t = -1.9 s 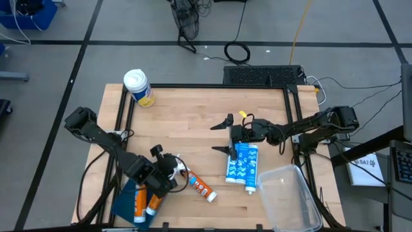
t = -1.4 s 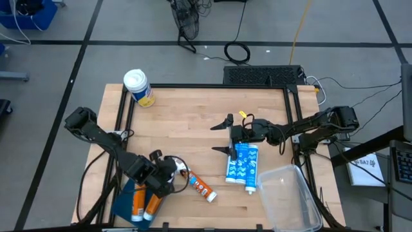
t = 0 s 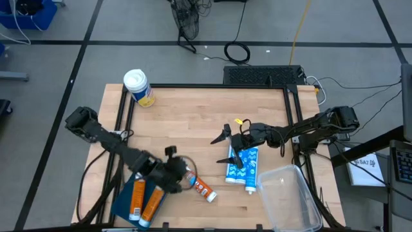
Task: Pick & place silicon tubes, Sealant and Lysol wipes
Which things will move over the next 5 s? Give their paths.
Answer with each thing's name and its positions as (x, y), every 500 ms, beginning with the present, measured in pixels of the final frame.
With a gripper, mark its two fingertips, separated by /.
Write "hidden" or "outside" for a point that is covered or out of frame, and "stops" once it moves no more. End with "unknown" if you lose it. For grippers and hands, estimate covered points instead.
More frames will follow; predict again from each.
orange sealant tube: (195, 182) (196, 181) (197, 181) (203, 172) (214, 165) (214, 162) (208, 163) (203, 164) (204, 147) (207, 126) (207, 117)
robot's left gripper: (188, 165)/(189, 170) (193, 175)/(189, 185) (191, 187)/(191, 187) (198, 172)/(198, 173) (197, 156)/(197, 157) (196, 156)/(196, 157) (194, 152)/(194, 154) (192, 150)/(192, 153) (193, 149)/(192, 151) (191, 141)/(191, 143) (187, 132)/(187, 135)
robot's right gripper: (215, 161)/(209, 144) (215, 161)/(210, 144) (215, 161)/(210, 144) (215, 161)/(209, 144) (215, 162)/(210, 146) (219, 164)/(221, 150) (208, 173)/(217, 163) (208, 178)/(218, 170) (210, 163)/(215, 157) (216, 133)/(221, 127) (206, 130)/(209, 123)

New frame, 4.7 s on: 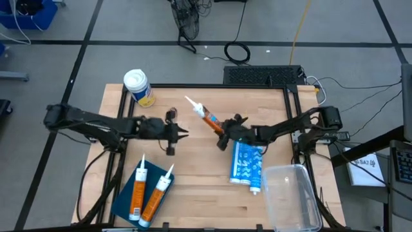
orange sealant tube: (138, 191) (138, 191) (138, 191) (138, 191) (138, 191) (138, 191) (138, 191) (138, 191) (137, 198) stops
orange sealant tube: (209, 118) (205, 116) (202, 114) (200, 116) (200, 119) (200, 121) (179, 130) (158, 140) (147, 159) (152, 165) (154, 173)
robot's left gripper: (189, 133)/(189, 135) (187, 122)/(187, 126) (187, 111)/(188, 122) (187, 108)/(187, 121) (203, 107)/(203, 120) (206, 110)/(206, 121) (202, 113)/(201, 122) (168, 127)/(169, 134) (160, 151)/(161, 157) (166, 155)/(167, 161) (164, 164)/(167, 170)
robot's right gripper: (213, 130)/(217, 123) (204, 127)/(208, 119) (203, 123)/(207, 115) (202, 126)/(205, 118) (201, 130)/(204, 121) (201, 130)/(204, 121) (201, 132)/(205, 120) (200, 136)/(205, 121) stops

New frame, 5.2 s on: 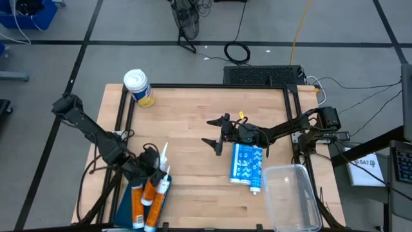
orange sealant tube: (154, 177) (151, 185) (151, 185) (151, 184) (153, 180) (147, 174) (149, 166) (158, 180) (152, 191) (149, 197) (150, 199)
robot's left gripper: (163, 169)/(167, 174) (160, 176)/(164, 180) (160, 176)/(164, 180) (160, 175)/(163, 182) (169, 176)/(168, 186) (167, 169)/(166, 180) (165, 147)/(162, 158) (173, 175)/(173, 184) (162, 181)/(165, 187) (157, 187)/(162, 191) (154, 185)/(164, 194)

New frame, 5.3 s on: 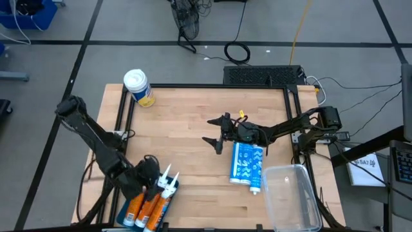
blue silicone tube: (237, 160) (237, 160) (237, 160) (237, 160) (236, 160) (231, 159) (223, 152) (206, 143) (214, 154) (238, 177) (254, 186)
robot's left gripper: (160, 178)/(165, 190) (171, 155)/(166, 173) (180, 145)/(174, 160) (180, 127)/(175, 141) (177, 122)/(174, 135) stops
robot's right gripper: (201, 136)/(206, 122) (219, 168)/(212, 151) (223, 181)/(217, 163) (227, 157)/(237, 146) (228, 168)/(241, 161) (224, 167)/(237, 161) (223, 158)/(229, 153) (202, 144)/(206, 136) (207, 160)/(209, 151) (245, 193)/(245, 185) (256, 201)/(255, 190)

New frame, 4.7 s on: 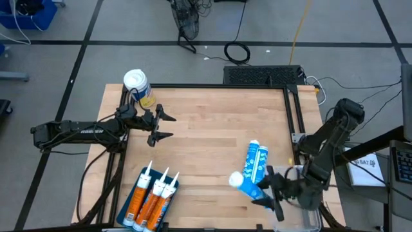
blue silicone tube: (249, 188) (257, 184) (262, 182) (264, 182) (264, 182) (264, 181) (265, 179) (266, 168) (277, 186) (274, 186) (278, 189)
clear plastic container: (292, 199) (292, 199) (291, 198) (291, 197) (290, 197) (289, 197) (288, 196) (285, 193) (283, 191) stops
robot's right gripper: (251, 201)/(250, 190) (253, 194)/(251, 183) (260, 191)/(253, 182) (263, 191)/(256, 181) (263, 191)/(255, 182) (263, 192)/(256, 183) (264, 187)/(257, 177) (264, 176)/(259, 165) (281, 196)/(275, 186) (278, 193)/(276, 184) (278, 195)/(276, 184)

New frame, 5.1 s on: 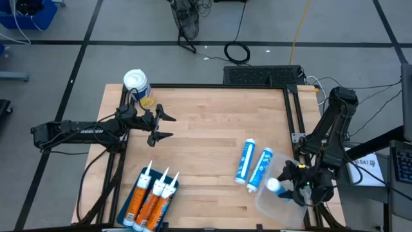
robot's right gripper: (278, 197)/(276, 183) (276, 196)/(273, 181) (272, 204)/(266, 188) (278, 217)/(267, 201) (274, 213)/(265, 195) (277, 216)/(266, 199) (262, 201)/(255, 183) (237, 179)/(236, 161) (234, 174)/(236, 160) (239, 182)/(239, 168) (245, 167)/(249, 153)

